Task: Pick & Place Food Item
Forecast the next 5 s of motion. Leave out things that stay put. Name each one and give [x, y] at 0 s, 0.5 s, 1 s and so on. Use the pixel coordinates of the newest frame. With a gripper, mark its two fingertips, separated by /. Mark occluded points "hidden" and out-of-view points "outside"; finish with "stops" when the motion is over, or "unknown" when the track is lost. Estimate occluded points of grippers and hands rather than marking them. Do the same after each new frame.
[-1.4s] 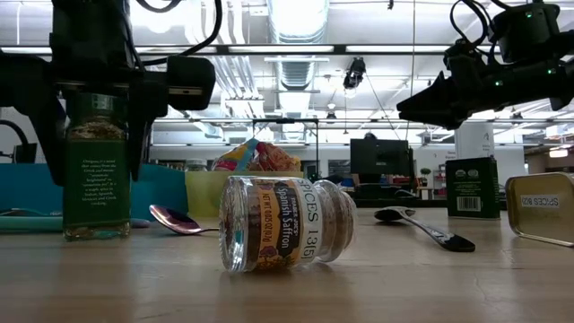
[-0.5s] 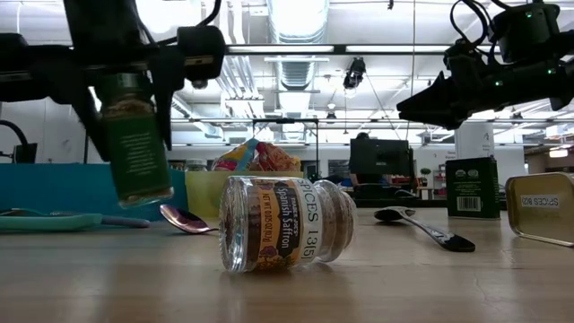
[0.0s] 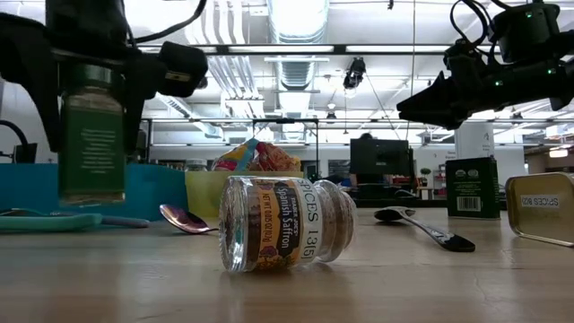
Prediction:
green-label oregano jar: [91, 134] [128, 92] [164, 50] [189, 20] [199, 7] [202, 3] [194, 25] [180, 74] [187, 124] [187, 152] hidden
robot's left gripper: [71, 148]/[127, 149] [130, 105]/[172, 99] [180, 67]/[207, 50] [182, 16]/outside outside outside [189, 32]/[201, 22] [173, 87]/[189, 81] [178, 135]/[195, 132] [178, 160]/[196, 158] [173, 178]/[193, 177]

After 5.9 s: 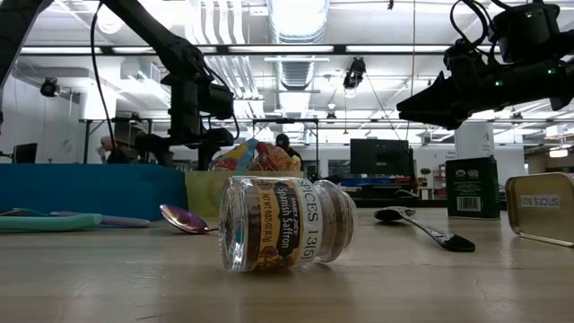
robot's left gripper: [168, 182]/[199, 180] [170, 175]/[202, 172] [182, 128]/[212, 118] [196, 104]/[219, 94] [216, 111]/[238, 94] [261, 83]/[285, 35] [297, 88]/[329, 10] [332, 146]/[389, 92] [318, 197]/[369, 180] [306, 231]/[354, 233] [306, 241]/[352, 248]

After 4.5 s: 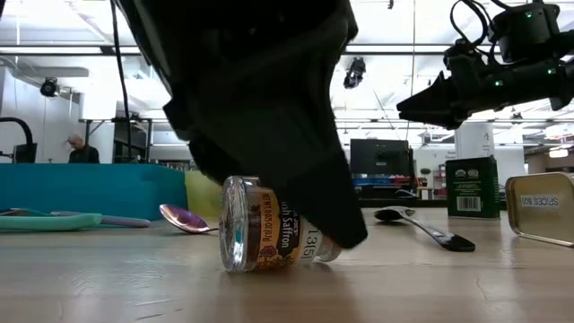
glass saffron jar: [286, 223] [285, 223] [283, 213] [291, 176] [299, 140] [298, 81] [265, 31] [236, 1] [198, 19] [163, 64] [155, 124]
robot's left gripper: [306, 231]/[354, 233] [306, 241]/[352, 248] [308, 245]/[331, 250] [308, 246]/[331, 250] [322, 215]/[348, 208] [327, 92]/[353, 72] [268, 34]/[286, 22] [246, 6]/outside [204, 35]/[222, 28] [164, 73]/[183, 73] [159, 135]/[175, 133]

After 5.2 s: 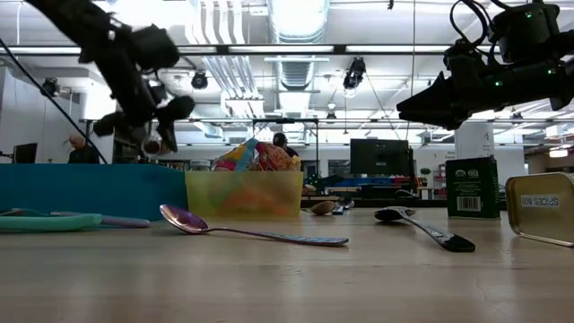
glass saffron jar: [154, 144] [146, 161] hidden hidden hidden hidden hidden hidden hidden hidden hidden
robot's left gripper: [157, 154]/[173, 151] [149, 169]/[165, 166] [153, 194]/[168, 192] [154, 195]/[171, 192] [152, 196]/[176, 192] [155, 194]/[178, 189] [165, 166]/[186, 159] [188, 117]/[203, 106] [216, 80]/[221, 68] [220, 39]/[211, 30] [194, 28]/[181, 17]

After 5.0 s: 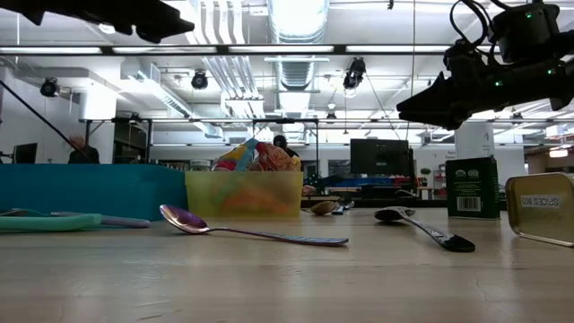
robot's left gripper: [194, 28]/[181, 17] [190, 36]/[176, 28] [190, 35]/[177, 27] [189, 42]/[174, 35] stops
robot's right gripper: [396, 109]/[398, 116] [396, 109]/[398, 116] [396, 109]/[398, 116] [396, 109]/[398, 116] [396, 109]/[398, 116] [396, 108]/[398, 116] [396, 110]/[398, 116] [396, 112]/[401, 127] [396, 110]/[399, 127] [433, 108]/[440, 122] [472, 125]/[480, 134]

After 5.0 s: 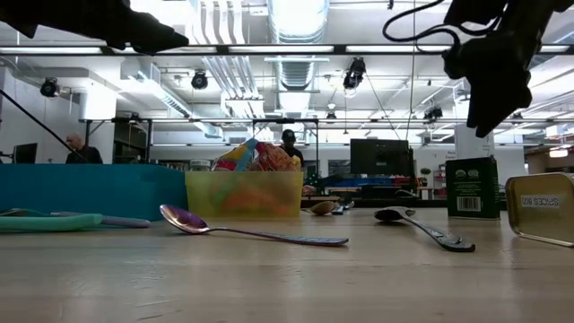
dark green spice tin: [473, 188] [473, 188] [473, 188] [473, 188] [473, 188] [471, 188] [468, 188] [456, 179] [396, 136] [343, 112] [308, 120]
robot's right gripper: [472, 127]/[480, 136] [462, 127]/[471, 136] [466, 158]/[475, 159] [469, 191]/[474, 183] [464, 195]/[469, 187] [466, 195]/[468, 190] [464, 193]/[465, 191] [451, 184]/[452, 183] [391, 137]/[392, 139] [335, 108]/[336, 112] [301, 111]/[302, 116]

